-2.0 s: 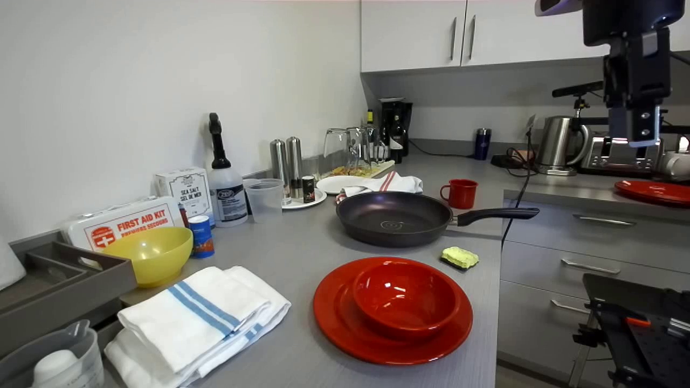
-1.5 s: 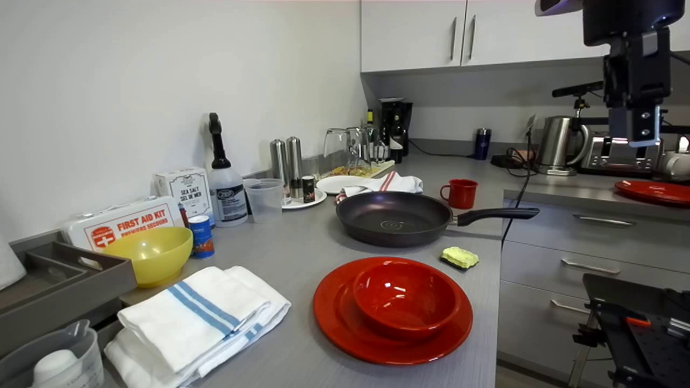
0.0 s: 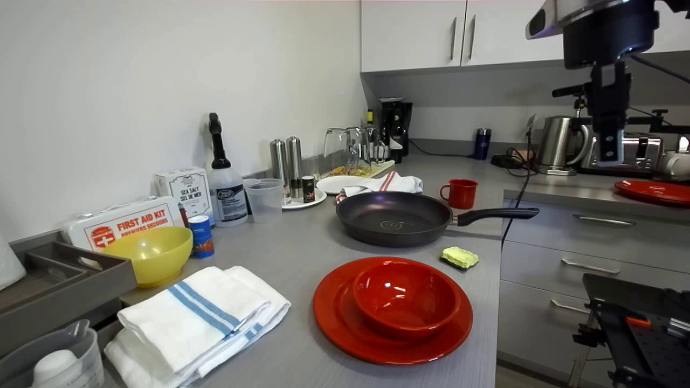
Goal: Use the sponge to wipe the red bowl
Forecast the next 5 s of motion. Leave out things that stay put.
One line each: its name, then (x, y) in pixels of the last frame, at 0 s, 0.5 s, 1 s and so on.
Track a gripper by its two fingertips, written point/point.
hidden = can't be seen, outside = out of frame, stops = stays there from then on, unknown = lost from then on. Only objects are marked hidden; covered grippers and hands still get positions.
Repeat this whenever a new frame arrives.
gripper: (604, 153)/(605, 165) (591, 180)/(573, 194) (576, 196)/(549, 209) (548, 200)/(519, 211) (533, 216)/(503, 229) (530, 215)/(499, 228) (529, 210)/(497, 221) (529, 211)/(497, 222) (518, 215)/(485, 224) (500, 221)/(468, 229) (488, 227)/(457, 236)

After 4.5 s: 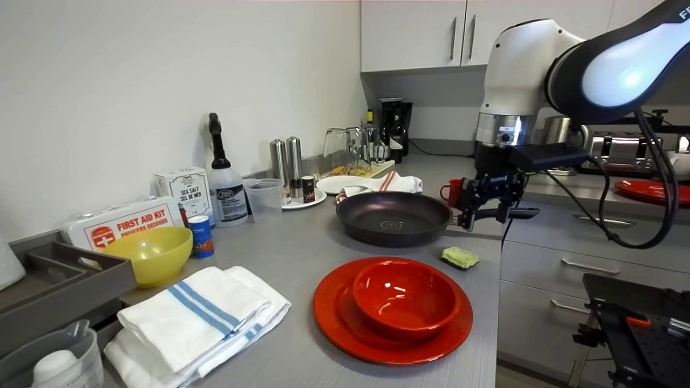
gripper: (499, 222)/(467, 230) (487, 227)/(457, 236) (476, 232)/(446, 241) (476, 240)/(447, 251) (474, 243)/(446, 254) (473, 246)/(447, 259) (472, 244)/(448, 259) (471, 246)/(447, 260) (470, 246)/(447, 260) (464, 252)/(451, 260) (464, 253)/(451, 260)

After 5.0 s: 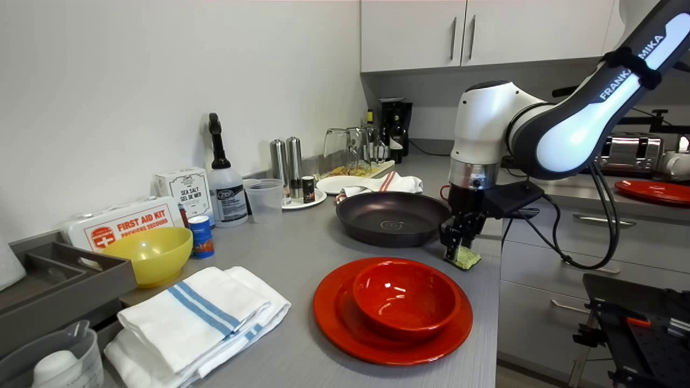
yellow-green sponge: (463, 258) (458, 252) (442, 227) (430, 213) (418, 221) (405, 249) (392, 263) (394, 269) (398, 275) (403, 280) (409, 283)
gripper: (464, 253)/(451, 260) (460, 250)/(447, 256) (443, 225)/(430, 230) (429, 206)/(416, 212) (417, 214)/(404, 222) (404, 241)/(392, 252) (390, 255)/(377, 268) (393, 261)/(380, 274) (396, 265)/(384, 279) (403, 273)/(391, 286) (408, 275)/(396, 288)

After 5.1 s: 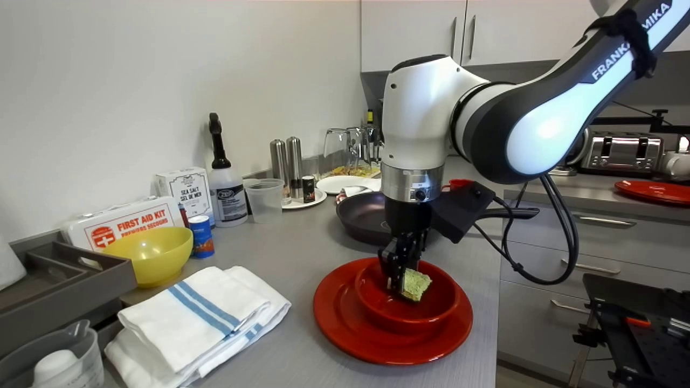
yellow-green sponge: (410, 283) (426, 292) (439, 299) (434, 294) (430, 295) (418, 298) (391, 286) (384, 285) (396, 293) (401, 287) (398, 276)
red bowl: (408, 296) (412, 295) (419, 294) (419, 295) (419, 295) (416, 294) (396, 286) (389, 286) (400, 293) (405, 288) (403, 278)
gripper: (409, 275)/(397, 289) (426, 284)/(414, 298) (438, 291)/(426, 307) (433, 286)/(421, 302) (431, 287)/(419, 303) (419, 291)/(406, 305) (388, 279)/(374, 291) (383, 275)/(368, 286) (401, 289)/(385, 300) (404, 284)/(388, 296) (399, 265)/(386, 279)

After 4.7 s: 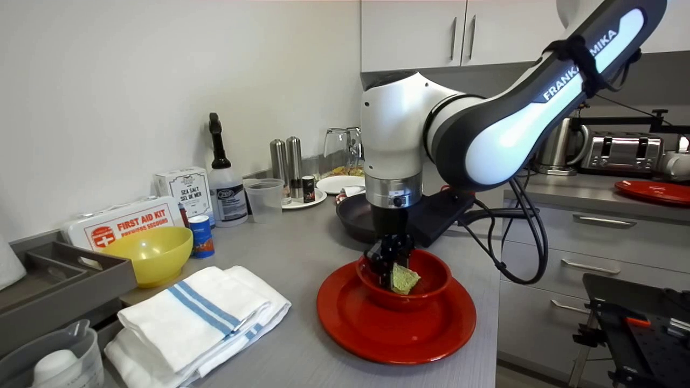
yellow-green sponge: (399, 278) (398, 275) (399, 289) (396, 292) (398, 296) (394, 292) (391, 288) (380, 276) (387, 283) (395, 290) (405, 293)
red bowl: (403, 280) (402, 277) (408, 286) (408, 287) (408, 290) (407, 289) (398, 285) (386, 275) (393, 281) (400, 286) (405, 290)
gripper: (401, 272)/(388, 285) (399, 267)/(387, 281) (401, 286)/(386, 298) (399, 290)/(381, 299) (403, 295)/(383, 304) (400, 290)/(380, 297) (397, 287)/(378, 294) (385, 274)/(367, 281) (387, 276)/(369, 283) (397, 288)/(378, 295) (412, 291)/(392, 300)

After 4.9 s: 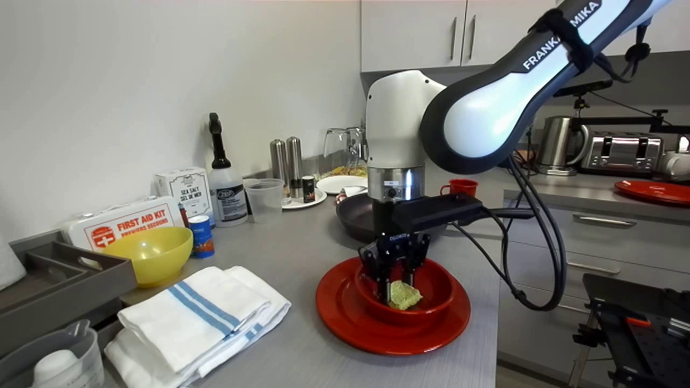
yellow-green sponge: (400, 295) (419, 288) (434, 285) (448, 282) (458, 280) (455, 278) (453, 276) (451, 278) (451, 282) stops
gripper: (406, 291)/(386, 299) (423, 284)/(404, 294) (445, 278)/(428, 291) (457, 275)/(441, 289) (460, 273)/(446, 287) (458, 270)/(446, 284) (455, 270)/(442, 284) (454, 273)/(438, 286) (454, 277)/(436, 289) (455, 281)/(436, 293) (457, 282)/(442, 294)

